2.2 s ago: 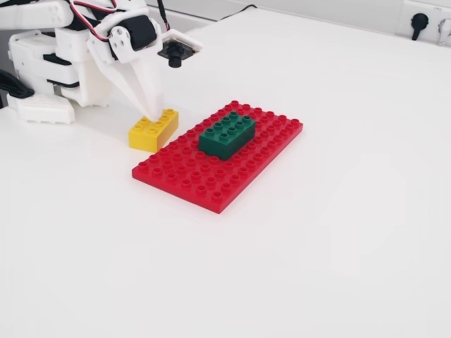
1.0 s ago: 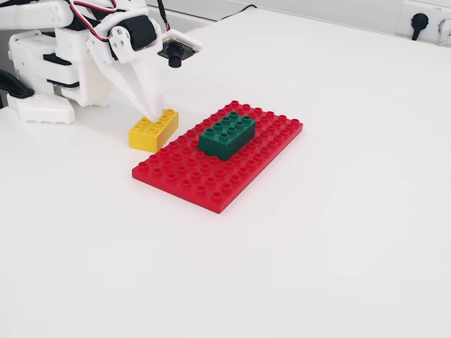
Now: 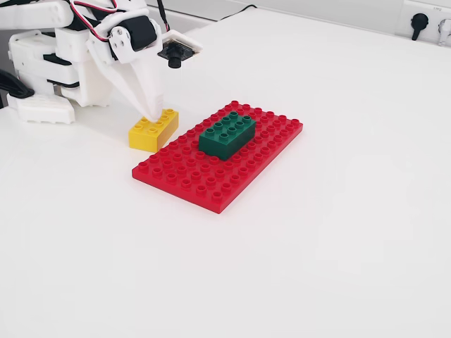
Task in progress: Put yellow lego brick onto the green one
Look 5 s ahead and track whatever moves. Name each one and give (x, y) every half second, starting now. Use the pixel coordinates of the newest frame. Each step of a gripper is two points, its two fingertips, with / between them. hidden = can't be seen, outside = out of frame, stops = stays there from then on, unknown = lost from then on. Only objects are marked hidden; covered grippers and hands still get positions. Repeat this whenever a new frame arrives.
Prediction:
white robot gripper: (154, 122)/(159, 120) (153, 71)/(163, 65) (157, 52)/(177, 48) (161, 54)/(196, 51) (153, 59)/(207, 42) (148, 105)/(201, 92) (142, 111)/(198, 105) (140, 116)/(196, 111) (141, 122)/(195, 116) (148, 122)/(200, 116) (152, 121)/(204, 115)

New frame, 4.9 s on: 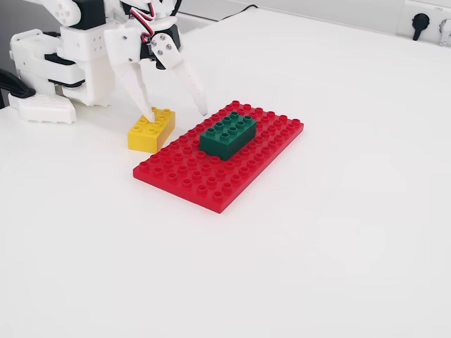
yellow lego brick: (151, 130) (151, 130) (151, 130) (151, 130) (151, 130) (151, 130) (152, 130) (154, 130) (156, 124) (166, 108) (194, 93)
white robot gripper: (153, 122)/(204, 115) (150, 119)/(202, 116) (148, 117)/(198, 118) (149, 115)/(189, 120) (147, 115)/(180, 122) (138, 117)/(172, 125) (137, 124)/(172, 130) (140, 132)/(173, 137) (141, 127)/(175, 132) (151, 111)/(186, 117) (181, 95)/(216, 101)

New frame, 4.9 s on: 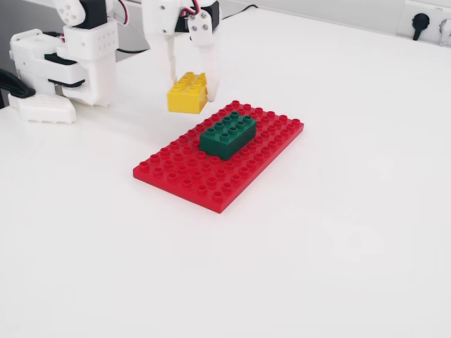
yellow lego brick: (189, 93) (215, 92) (218, 95) (222, 99) (227, 98) (231, 96) (230, 98) (223, 109) (230, 107) stops
white robot gripper: (175, 95)/(211, 101) (202, 93)/(236, 100) (205, 96)/(239, 103) (208, 99)/(242, 107) (213, 98)/(247, 107) (218, 97)/(252, 106) (216, 100)/(250, 110) (208, 109)/(243, 120) (215, 107)/(249, 118) (215, 107)/(249, 118) (216, 110)/(250, 121)

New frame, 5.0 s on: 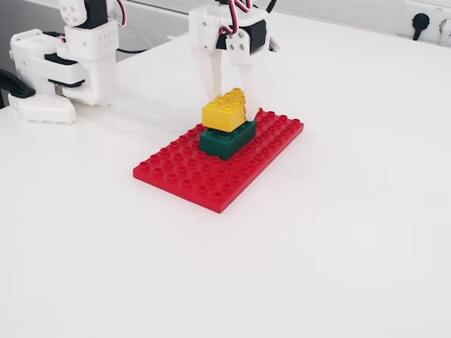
white robot gripper: (216, 110)/(250, 121) (216, 115)/(249, 125) (214, 115)/(247, 127) (214, 115)/(247, 127) (212, 119)/(253, 132) (210, 117)/(250, 129) (210, 110)/(257, 119) (214, 103)/(272, 110) outside (156, 48)/(161, 44) (159, 78)/(164, 76)

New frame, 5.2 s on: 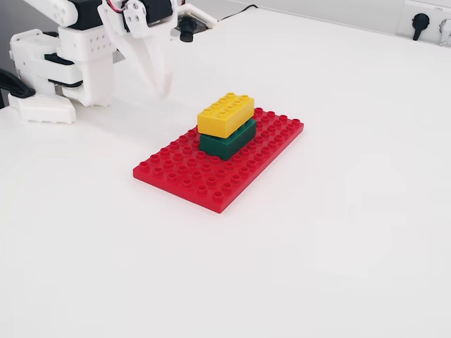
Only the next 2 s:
white robot gripper: (161, 99)/(166, 96) (157, 115)/(163, 113) (154, 128)/(160, 126) stops

